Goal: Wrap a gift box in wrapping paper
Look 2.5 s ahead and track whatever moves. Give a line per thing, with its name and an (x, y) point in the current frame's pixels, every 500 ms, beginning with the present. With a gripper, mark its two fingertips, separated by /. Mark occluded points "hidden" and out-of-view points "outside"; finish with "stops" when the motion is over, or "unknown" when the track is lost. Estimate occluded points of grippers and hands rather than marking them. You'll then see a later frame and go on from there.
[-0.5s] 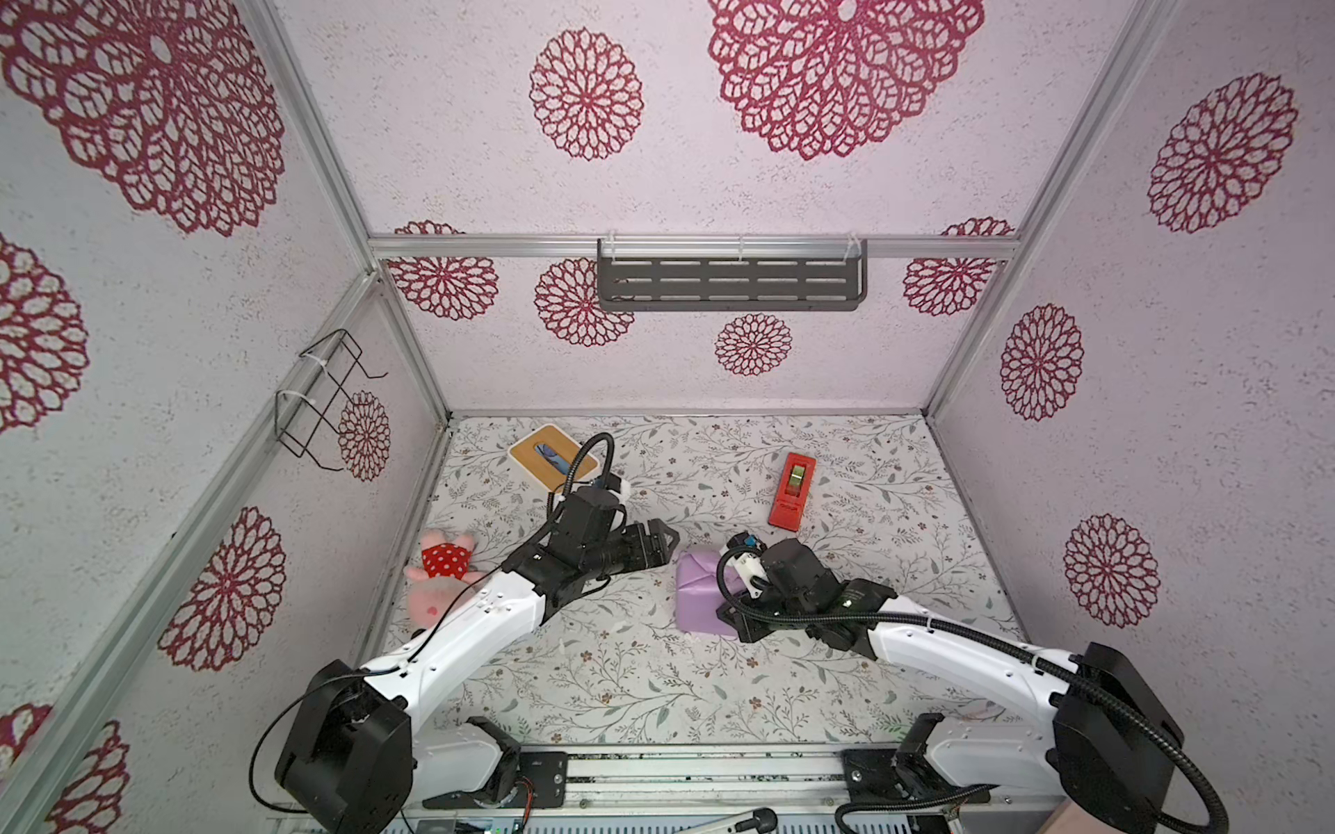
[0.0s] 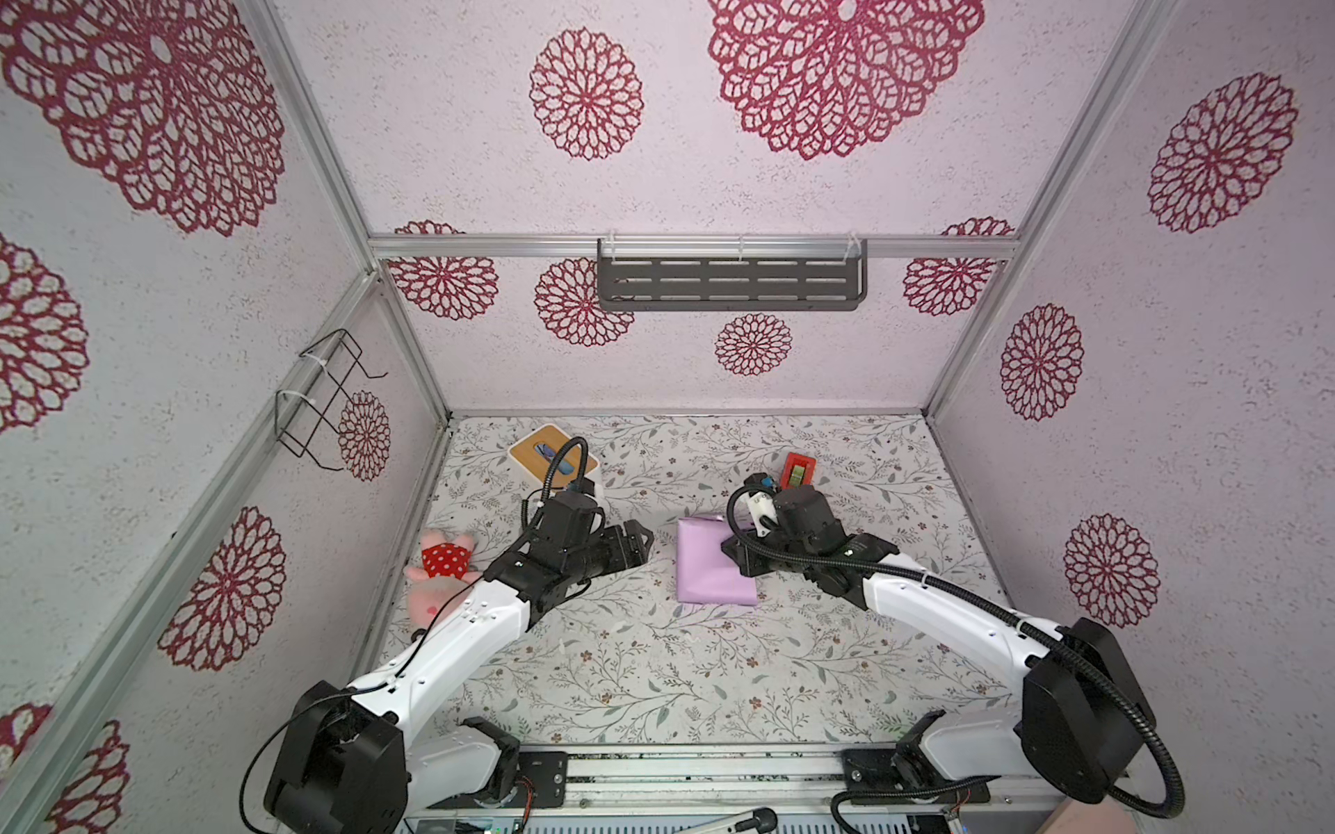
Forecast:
robot's left gripper: (611, 547)/(650, 535) (503, 512)/(556, 492) (455, 539)/(507, 522) (464, 522)/(513, 510) stops
robot's right gripper: (722, 546)/(729, 545) (813, 501)/(860, 502) (881, 543)/(937, 557) (872, 534)/(926, 547) stops

